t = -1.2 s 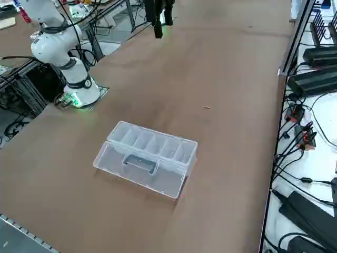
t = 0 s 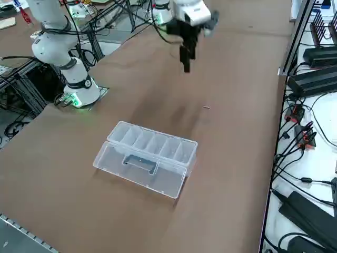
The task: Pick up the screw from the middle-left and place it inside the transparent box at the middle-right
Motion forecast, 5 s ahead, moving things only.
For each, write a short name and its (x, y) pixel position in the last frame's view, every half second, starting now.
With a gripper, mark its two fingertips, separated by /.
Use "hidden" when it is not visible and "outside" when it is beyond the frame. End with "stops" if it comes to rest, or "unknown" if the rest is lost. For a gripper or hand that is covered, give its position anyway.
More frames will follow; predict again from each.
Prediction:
gripper: (187, 72)/(193, 59) (203, 94)/(207, 81) (208, 103)/(211, 91) (208, 106)/(212, 96) (208, 109)/(211, 100) (207, 111)/(210, 103) (207, 112)/(210, 104) (207, 111)/(210, 106) (208, 110)/(209, 107) (209, 109)/(209, 108) (211, 107)/(212, 106)

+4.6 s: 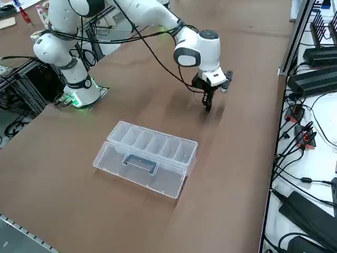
gripper: (209, 109)/(209, 108) (212, 106)/(212, 105) (203, 105)/(203, 105) (183, 117)/(184, 116) (165, 135)/(165, 134) (160, 143)/(160, 142) (159, 147)/(161, 139) (160, 147)/(164, 130) (165, 114)/(170, 95) (166, 71)/(175, 56) (161, 44)/(172, 31)

